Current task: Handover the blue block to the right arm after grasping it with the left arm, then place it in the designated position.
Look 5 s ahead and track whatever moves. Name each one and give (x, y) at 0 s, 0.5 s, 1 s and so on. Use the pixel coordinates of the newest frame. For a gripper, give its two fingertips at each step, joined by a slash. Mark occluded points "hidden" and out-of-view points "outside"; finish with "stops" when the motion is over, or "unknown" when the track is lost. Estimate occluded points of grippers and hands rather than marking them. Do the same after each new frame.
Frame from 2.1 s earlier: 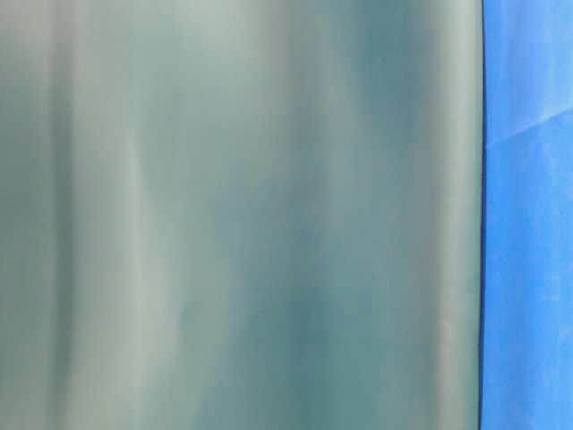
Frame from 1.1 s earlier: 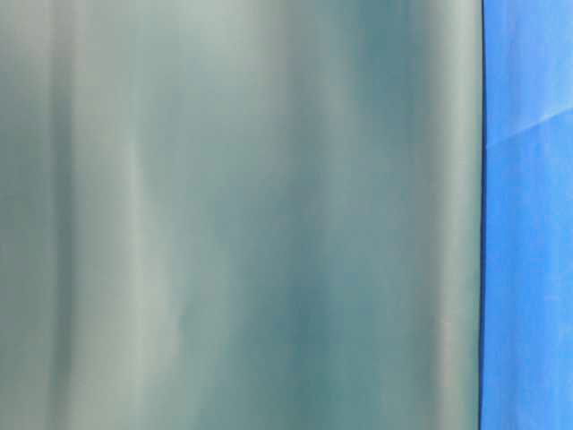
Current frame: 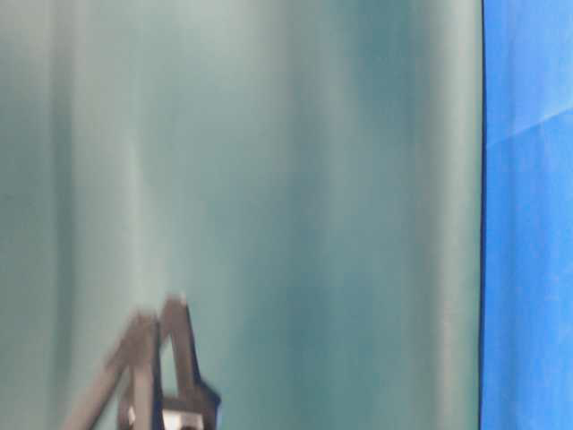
left gripper: (146, 314)/(176, 299) (157, 170)/(183, 180) (215, 164)/(232, 176) (323, 187)/(330, 195) (332, 195)/(334, 196) (339, 203)/(338, 197) (366, 203)/(362, 196) (397, 201)/(393, 196) (509, 196)/(500, 192) outside outside

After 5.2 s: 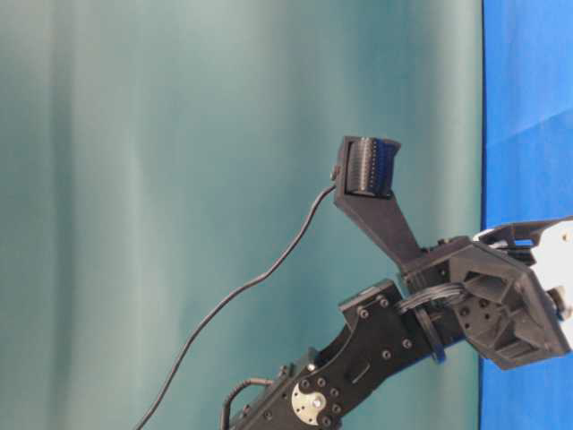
blue block: hidden hidden hidden (415, 232) (353, 229) (307, 228) (306, 228) (297, 226) (219, 222) (194, 229) (173, 236)
left gripper: outside outside outside (452, 235)/(444, 236) (388, 232)/(383, 234) (339, 231)/(336, 233) (338, 231)/(336, 233) (328, 226)/(327, 230) (241, 211)/(246, 224) (210, 214)/(220, 227) (183, 218)/(199, 231)

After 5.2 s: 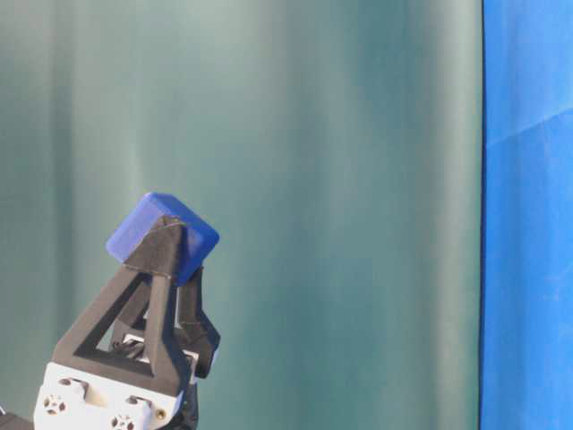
right gripper: outside outside outside outside outside outside outside (123, 81)/(224, 53) (121, 176)/(222, 149) (120, 278)/(220, 253) (119, 286)/(217, 261)

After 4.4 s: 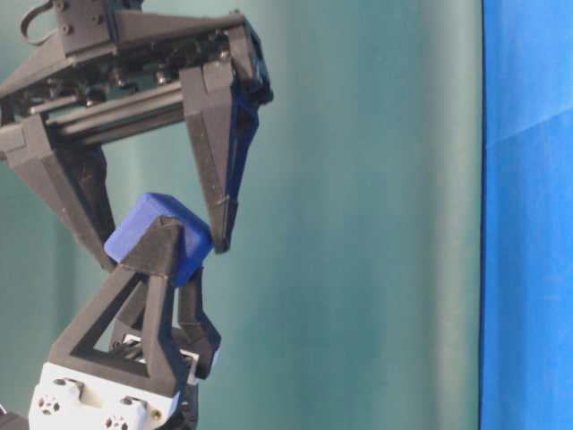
blue block: (159, 240) (157, 240) (152, 239) (149, 241) (144, 188) (137, 100) (130, 47) (125, 48) (120, 48) (119, 48) (128, 48)
left gripper: (169, 220)/(189, 233) (167, 219)/(187, 233) (163, 219)/(185, 233) (152, 218)/(183, 233) (143, 223)/(179, 234) (137, 232)/(174, 235) (134, 237)/(171, 236) stops
right gripper: (120, 277)/(220, 251) (119, 286)/(218, 261) (121, 286)/(214, 262) (122, 287)/(211, 263) (118, 234)/(205, 208) (113, 149)/(197, 118) (115, 97)/(178, 63) (128, 95)/(141, 60) (134, 92)/(120, 59) (135, 91)/(116, 59) (147, 88)/(127, 57)

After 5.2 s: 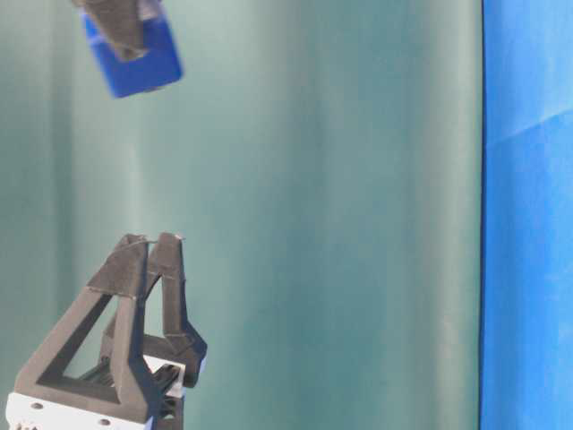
blue block: (133, 48) (168, 37) (197, 28) (219, 38) (338, 95) (507, 176) (569, 211) hidden hidden hidden hidden
right gripper: (153, 87)/(133, 56) (190, 73)/(174, 44) (220, 63)/(207, 35) (240, 73)/(233, 46) (350, 128)/(370, 108) (508, 197)/(543, 192) (571, 223)/(571, 219) outside outside outside (464, 206)/(499, 204)

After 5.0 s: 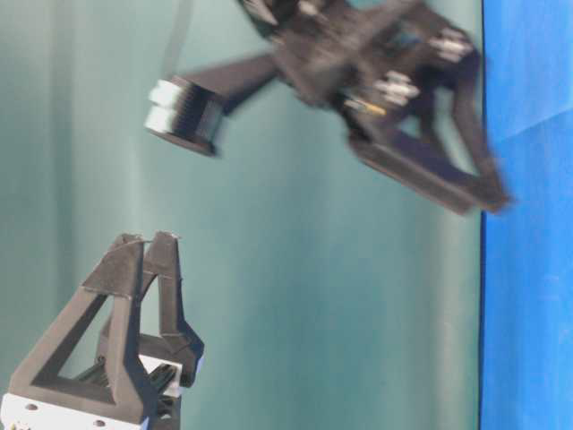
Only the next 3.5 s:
right gripper: (466, 207)/(501, 205) (299, 126)/(307, 117) (234, 78)/(225, 56) (199, 84)/(187, 59) (189, 85)/(174, 58) (186, 85)/(169, 56) stops

